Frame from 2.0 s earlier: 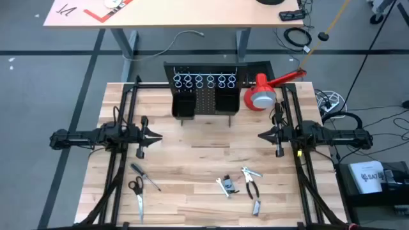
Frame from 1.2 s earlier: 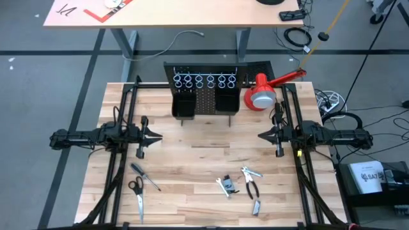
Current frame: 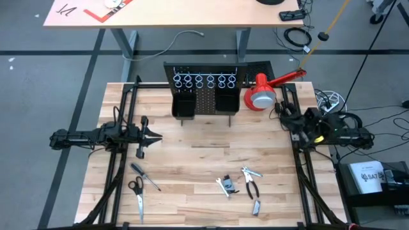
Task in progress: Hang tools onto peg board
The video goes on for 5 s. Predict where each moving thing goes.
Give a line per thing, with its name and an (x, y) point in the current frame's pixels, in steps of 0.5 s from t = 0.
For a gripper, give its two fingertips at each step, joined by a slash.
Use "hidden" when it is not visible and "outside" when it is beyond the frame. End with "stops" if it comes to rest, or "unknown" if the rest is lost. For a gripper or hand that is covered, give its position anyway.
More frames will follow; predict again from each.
silver wrench: (252, 172) (252, 172) (252, 172) (252, 172) (252, 172) (252, 172) (252, 172) (252, 172) hidden (252, 156) (252, 156)
robot's right gripper: (282, 119)/(281, 119) (266, 118)/(266, 118) (246, 134)/(246, 134) (249, 159)/(249, 159) (253, 170)/(253, 169) (251, 170)/(252, 164) (249, 173)/(249, 166) (249, 168)/(249, 164) (247, 163)/(247, 163) (239, 176)/(239, 171) (244, 179)/(247, 173)

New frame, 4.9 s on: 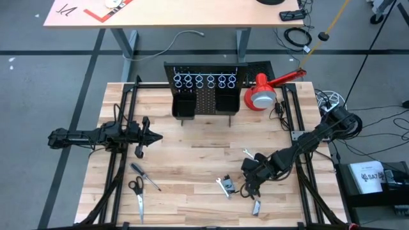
small grey box with black tab: (229, 185) (229, 185) (229, 185) (228, 184) (225, 182) (225, 169) (227, 141) (228, 113) (227, 103) stops
robot's right gripper: (245, 180)/(247, 174) (238, 186)/(238, 179) (237, 194)/(236, 187) (234, 193)/(234, 191) (231, 192)/(231, 192) (229, 181)/(229, 180) (230, 154)/(230, 153) (228, 123)/(228, 123) (227, 110)/(228, 110) (225, 111)/(227, 105) (231, 120)/(234, 110)

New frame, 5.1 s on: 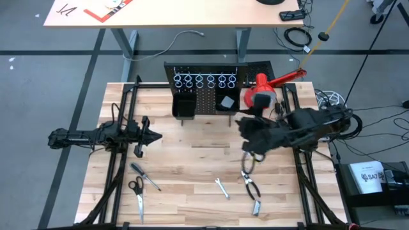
silver wrench: (252, 156) (252, 156) (252, 156) (252, 156) (252, 156) (252, 156) (252, 156) (252, 155) hidden (237, 158) hidden
robot's right gripper: (237, 119)/(239, 110) (256, 123)/(256, 122) (259, 150)/(259, 149) (256, 167)/(259, 158) (253, 162)/(257, 154) (253, 159)/(256, 152) (253, 158)/(256, 153) (255, 154)/(255, 154) (243, 154)/(243, 154) (232, 154)/(232, 154) (234, 162)/(234, 156)

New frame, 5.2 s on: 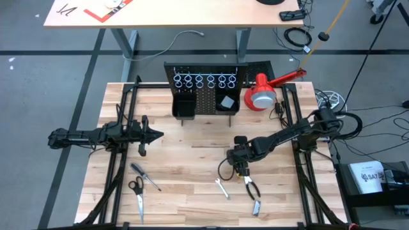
robot's right gripper: (235, 162)/(234, 155) (235, 159)/(235, 159) (229, 158)/(229, 158) (225, 163)/(225, 161) (221, 173)/(222, 165) (224, 187)/(224, 179) (224, 187)/(224, 178) (220, 188)/(220, 180) (224, 183)/(225, 175) stops

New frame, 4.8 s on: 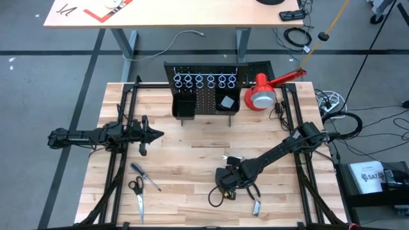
robot's left gripper: (164, 134)/(164, 135) (164, 134)/(164, 134) (155, 129)/(155, 129) (160, 129)/(160, 130) (164, 133)/(164, 134) (163, 139)/(163, 139) (163, 140)/(163, 141) (164, 138)/(164, 138) (163, 136)/(163, 137) (167, 142)/(167, 143) (171, 156)/(170, 162)
robot's right gripper: (225, 182)/(226, 175) (228, 177)/(228, 177) (227, 177)/(227, 177) (221, 169)/(221, 169) (229, 159)/(230, 156) (229, 160)/(229, 152) (231, 158)/(232, 155) (230, 158)/(230, 158) (227, 162)/(227, 162) (226, 167)/(226, 166) (228, 173)/(230, 163)

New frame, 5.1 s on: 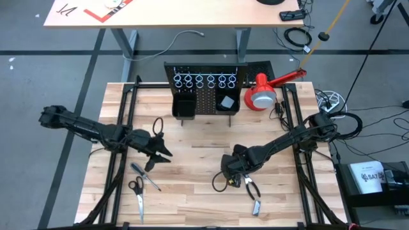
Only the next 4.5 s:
silver wrench: hidden (229, 173) (227, 178) (217, 182) stops
robot's left gripper: (172, 156)/(171, 162) (178, 155)/(176, 161) (180, 161)/(176, 168) (188, 168)/(186, 174) (195, 177)/(193, 183) (203, 182)/(201, 188) (205, 182)/(204, 188) stops
robot's right gripper: (230, 173)/(232, 164) (237, 180)/(239, 172) (238, 179)/(238, 179) (223, 182)/(223, 182) (216, 182)/(216, 182) (215, 181)/(215, 181) (222, 184)/(222, 179) (227, 185)/(226, 179) (227, 183)/(226, 179) (227, 181)/(227, 180)

